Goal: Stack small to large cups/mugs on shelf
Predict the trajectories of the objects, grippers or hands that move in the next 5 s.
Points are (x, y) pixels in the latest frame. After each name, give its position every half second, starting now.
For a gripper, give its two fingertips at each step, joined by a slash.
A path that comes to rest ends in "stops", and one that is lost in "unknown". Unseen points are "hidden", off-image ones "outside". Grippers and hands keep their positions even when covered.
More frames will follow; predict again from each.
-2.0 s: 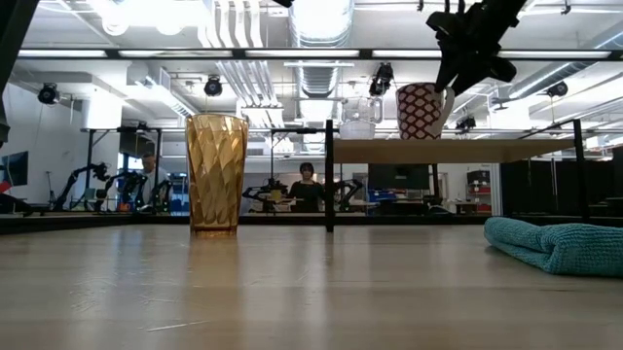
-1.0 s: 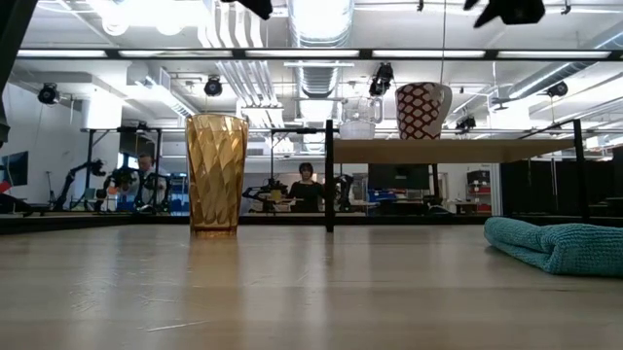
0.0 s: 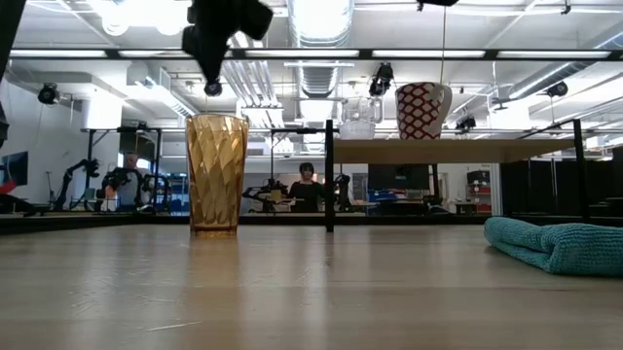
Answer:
amber faceted tumbler: (216, 173) (216, 173) (216, 174) (220, 173) (255, 155) (361, 96) (373, 101) (370, 124) (366, 144) (356, 157) (354, 159)
robot's left gripper: (211, 82)/(214, 77) (215, 116)/(217, 112) (218, 111)/(220, 108) (223, 122)/(224, 120) (255, 108)/(255, 108) (316, 32)/(316, 32) (334, 32)/(334, 32) (324, 95)/(324, 95) (328, 84)/(328, 84) (325, 102)/(325, 102) (331, 98)/(331, 97)
robot's right gripper: outside outside outside outside outside outside (417, 2)/(403, 17) (416, 12)/(401, 30) outside outside outside

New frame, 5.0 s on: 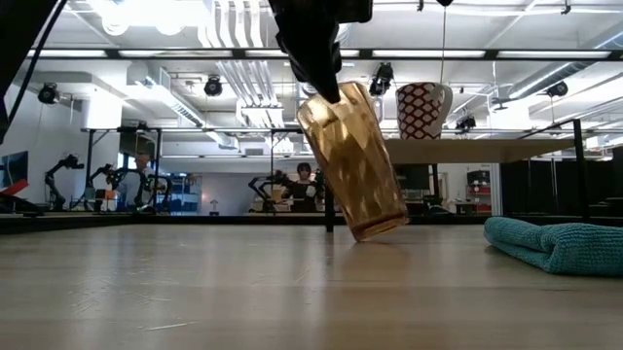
amber faceted tumbler: (354, 159) (354, 159) (362, 159) (371, 159) (361, 160) (355, 163) (355, 163) (355, 163) (358, 163) (392, 131) (433, 101)
robot's left gripper: (331, 98)/(331, 97) (344, 95)/(343, 90) (362, 85)/(362, 80) (370, 79)/(370, 74) (367, 83)/(366, 78) (359, 89)/(358, 84) (326, 40)/(325, 32) (267, 23)/(268, 18) (263, 18)/(263, 12) stops
robot's right gripper: outside outside outside outside (448, 10)/(426, 27) (447, 50)/(423, 62) (437, 39)/(416, 50) (407, 45)/(386, 51) (400, 102)/(380, 106) (396, 108)/(395, 108) (473, 50)/(472, 50)

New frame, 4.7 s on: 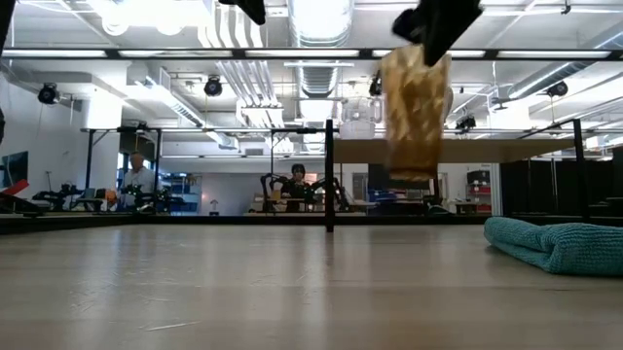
amber faceted tumbler: (415, 111) (446, 94) (477, 78) (494, 74) (500, 82) (502, 95) (499, 99) stops
robot's left gripper: (260, 20)/(260, 15) (259, 17)/(259, 12) (259, 17)/(259, 12) (259, 17)/(259, 11) (259, 17)/(259, 11) (259, 17)/(259, 11) (259, 17)/(259, 12) (259, 18)/(259, 13) (254, 29)/(255, 27) outside outside
robot's right gripper: (424, 71)/(424, 71) (469, 35)/(469, 35) (484, 19)/(484, 19) (490, 38)/(490, 38) (492, 46)/(492, 46) (492, 64)/(492, 64) (488, 73)/(489, 74) (491, 70)/(493, 70) (477, 26)/(480, 29) outside outside

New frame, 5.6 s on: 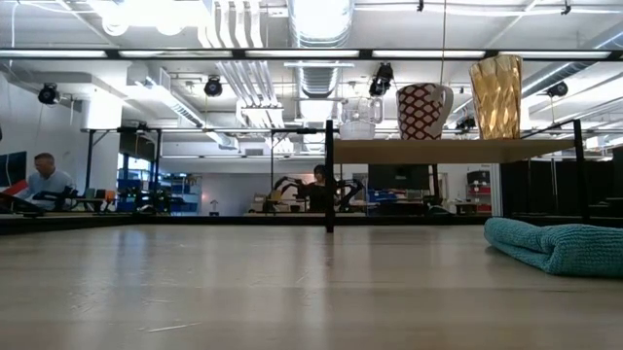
robot's left gripper: outside outside outside outside (173, 39)/(171, 31) (162, 69)/(160, 62) (154, 101)/(152, 95) (152, 113)/(151, 108) (159, 100)/(157, 94) (160, 127)/(158, 122) (161, 126)/(159, 120)
robot's right gripper: outside outside outside outside outside outside (518, 31)/(507, 45) (511, 45)/(502, 58) (511, 45)/(502, 58) (519, 57)/(510, 69) (521, 55)/(512, 68)

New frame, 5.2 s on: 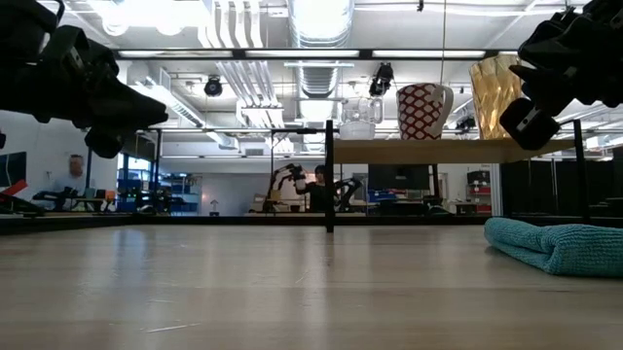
robot's right gripper: (521, 55)/(512, 67) outside/(528, 13) outside (572, 18)/(556, 30) (566, 44)/(553, 54) (560, 47)/(545, 58) stops

